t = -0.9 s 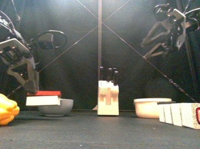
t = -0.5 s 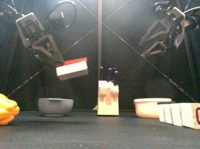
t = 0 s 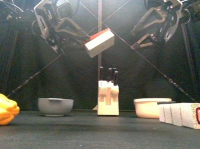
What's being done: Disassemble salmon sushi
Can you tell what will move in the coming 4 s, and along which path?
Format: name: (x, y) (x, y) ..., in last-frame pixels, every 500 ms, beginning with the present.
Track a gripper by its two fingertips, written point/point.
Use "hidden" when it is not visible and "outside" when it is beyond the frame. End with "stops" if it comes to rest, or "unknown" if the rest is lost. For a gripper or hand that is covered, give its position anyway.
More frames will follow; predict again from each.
red toy salmon slice: (97, 36) (110, 33) (114, 33) (117, 33) (117, 33) (118, 34) (112, 39) (106, 43) (101, 47)
white toy rice block: (100, 44) (113, 41) (119, 40) (123, 39) (123, 38) (123, 39) (127, 40) (132, 42) (135, 43)
left gripper: (89, 38)/(86, 42) (102, 36)/(98, 42) (108, 35)/(104, 41) (113, 34)/(109, 40) (114, 34)/(109, 40) (114, 36)/(110, 41) (107, 40)/(103, 46) (100, 45)/(95, 50) (94, 48)/(89, 54)
right gripper: (132, 34)/(131, 48) (130, 26)/(127, 42) (127, 27)/(127, 43) (124, 27)/(126, 43) (123, 31)/(128, 40) (122, 33)/(128, 41) (127, 34)/(132, 42) (132, 36)/(137, 43) (136, 36)/(140, 44)

